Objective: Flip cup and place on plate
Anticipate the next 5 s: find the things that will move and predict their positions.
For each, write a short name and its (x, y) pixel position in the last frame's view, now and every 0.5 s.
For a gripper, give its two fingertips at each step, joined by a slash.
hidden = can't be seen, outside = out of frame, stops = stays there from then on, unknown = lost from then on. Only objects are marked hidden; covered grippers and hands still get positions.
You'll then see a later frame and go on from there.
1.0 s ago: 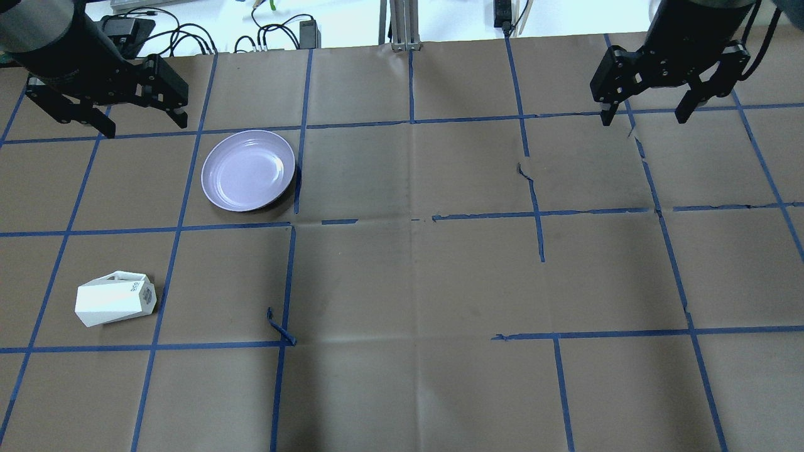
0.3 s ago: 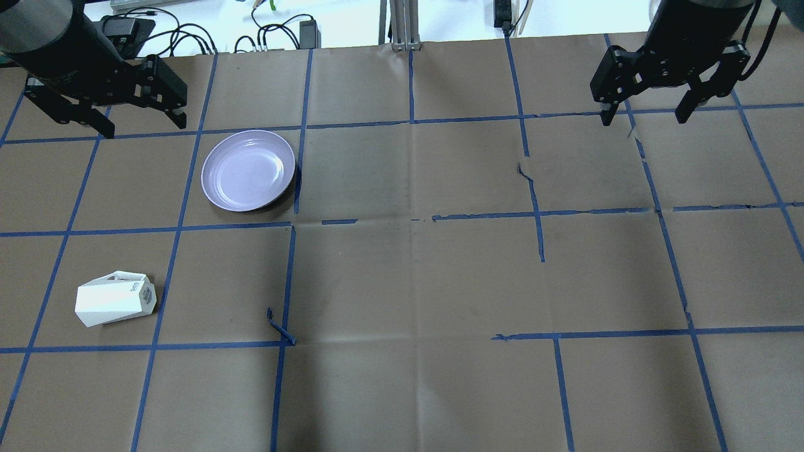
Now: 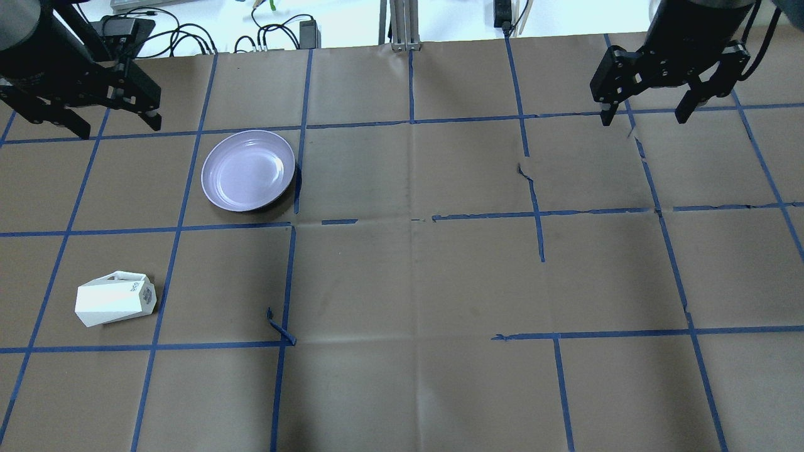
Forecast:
robot's left gripper: (93, 138)/(158, 128) outside/(55, 166) outside outside/(14, 229) (32, 272)/(38, 253) (61, 290)/(56, 273) (79, 301)/(69, 284) (89, 305)/(76, 288) (98, 303)/(88, 293) (101, 300)/(97, 297) (91, 294)/(91, 294)

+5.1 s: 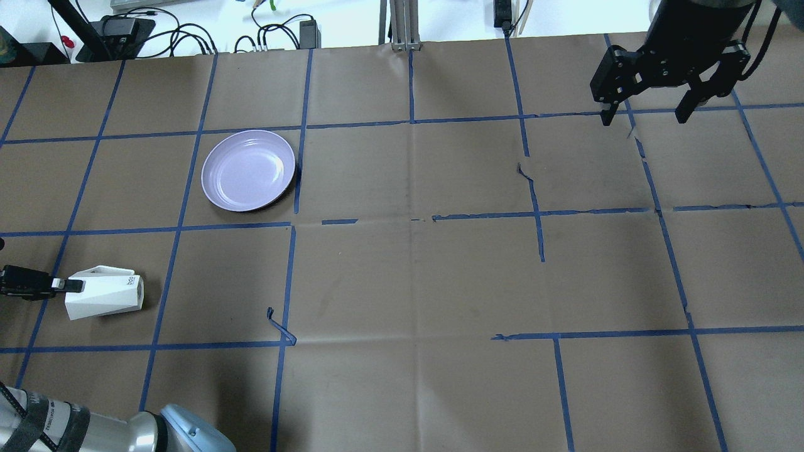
white faceted cup: (104, 293) (96, 266) (110, 224) (143, 184) (177, 150) (205, 145) (234, 149) (249, 163) stops
robot's left gripper: (89, 292)/(88, 292) (81, 264)/(81, 264) (104, 219)/(104, 218) (154, 181)/(155, 181) (196, 150)/(197, 151) (225, 145)/(226, 145) (252, 151)/(253, 152) (250, 155)/(256, 159) (235, 144)/(266, 161) (213, 129)/(255, 151) (192, 137)/(247, 147)

